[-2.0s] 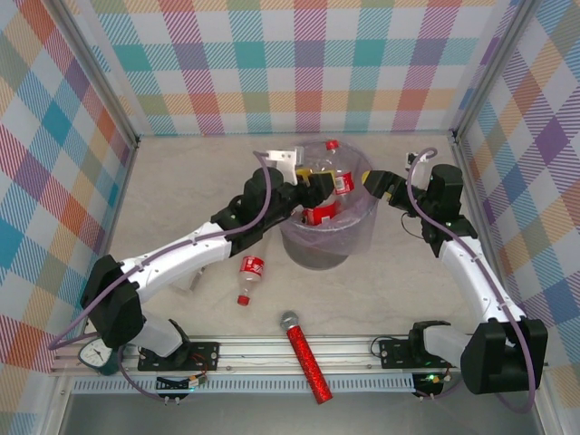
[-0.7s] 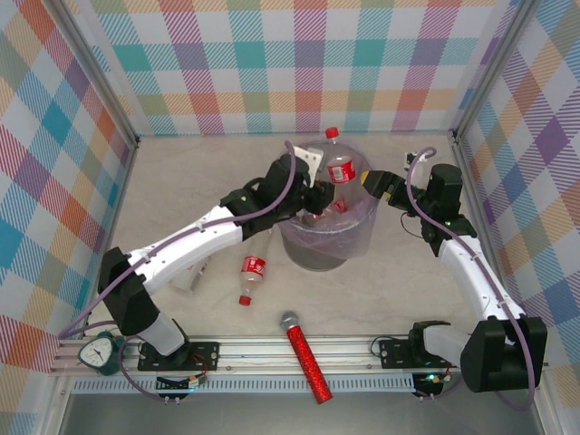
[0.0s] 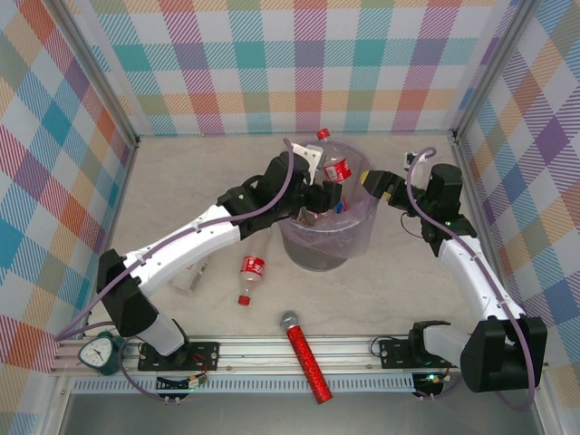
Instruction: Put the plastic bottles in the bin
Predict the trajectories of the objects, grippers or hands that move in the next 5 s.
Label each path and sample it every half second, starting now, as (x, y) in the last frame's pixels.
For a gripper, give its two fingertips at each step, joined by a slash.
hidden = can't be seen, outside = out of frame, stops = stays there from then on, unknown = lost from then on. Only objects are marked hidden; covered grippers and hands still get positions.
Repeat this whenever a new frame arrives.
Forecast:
small red-label cola bottle: (253, 261) (253, 261) (253, 261) (253, 261) (249, 260) (247, 260) (233, 217) (219, 170) (262, 122) (292, 132) (294, 152)
robot's left gripper: (315, 181)/(338, 188) (239, 167)/(268, 168) (228, 218)/(251, 214) (249, 226)/(272, 220) (250, 238)/(273, 232) (251, 236)/(267, 233) (242, 223)/(258, 221) (212, 145)/(229, 141) (248, 74)/(263, 78) (295, 103)/(310, 114) (298, 133)/(312, 141)

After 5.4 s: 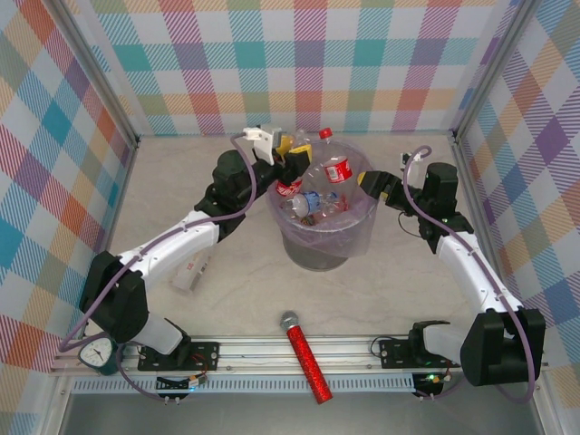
clear bottle with white cap: (194, 262) (194, 262) (194, 262) (194, 262) (194, 262) (194, 262) (194, 262) (194, 262) (198, 260) (202, 250) (208, 181)
robot's left gripper: (295, 142)/(310, 149) (290, 142)/(317, 152) (292, 78)/(315, 83) (309, 146)/(312, 147) (301, 155)/(308, 157) (265, 132)/(288, 136) (178, 228)/(210, 222) (185, 250)/(217, 246) (190, 253)/(220, 250) (198, 245)/(218, 243) (195, 171)/(217, 166)

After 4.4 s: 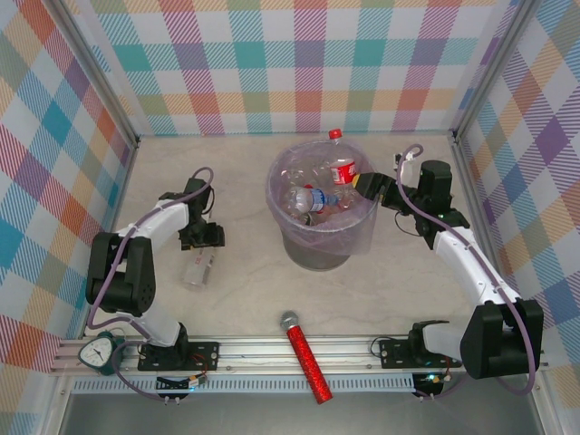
clear bottle with white cap: (201, 259) (207, 190) (221, 141) (266, 147) (310, 154) (329, 158) (329, 157) (330, 155) (331, 156) (332, 157) (341, 138)
blue-label bottle: (313, 199) (313, 199) (313, 200) (313, 204) (313, 207) (312, 208) (311, 208) stops
robot's left gripper: (197, 247)/(217, 245) (197, 186)/(218, 182) (231, 107)/(246, 104) (311, 120)/(329, 121) (317, 138)/(334, 140) (325, 144)/(343, 148) (322, 163)/(347, 175) (322, 165)/(345, 177) (324, 166)/(343, 176) (326, 165)/(342, 174) (306, 144)/(336, 158)
robot's right gripper: (354, 181)/(368, 186) (355, 179)/(370, 185) (363, 160)/(384, 163) (370, 164)/(394, 167) (368, 165)/(392, 168) (363, 159)/(385, 163) (349, 101)/(364, 102) (326, 97)/(336, 98) (317, 123)/(334, 121) (324, 128)/(337, 127) (332, 95)/(345, 92)

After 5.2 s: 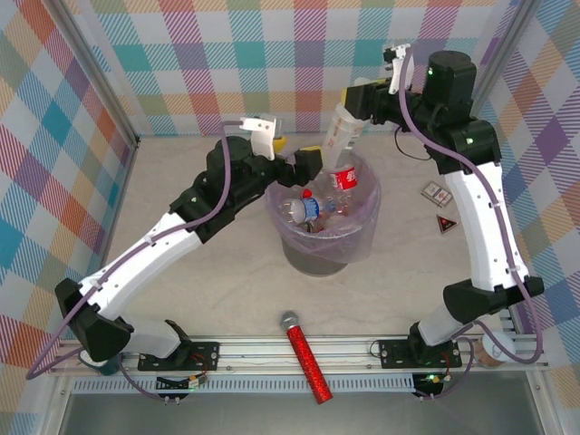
clear bottle with white cap: (346, 126) (359, 146) (357, 175) (356, 191) stops
robot's left gripper: (285, 140)/(318, 149) (268, 184)/(299, 185) (269, 183)/(298, 182) (270, 179)/(299, 177) (267, 168)/(300, 168) (218, 165)/(254, 163) (181, 196)/(218, 189) (166, 228)/(200, 220) (180, 222)/(212, 218) (177, 216)/(208, 211) (179, 215)/(210, 210)
robot's right gripper: (344, 92)/(359, 88) (353, 117)/(368, 112) (344, 162)/(358, 157) (342, 176)/(355, 171) (348, 151)/(371, 144) (354, 157)/(365, 156) (364, 145)/(384, 145) (402, 190)/(433, 198) (394, 222)/(423, 231) (390, 208)/(419, 211) (384, 209)/(414, 210)

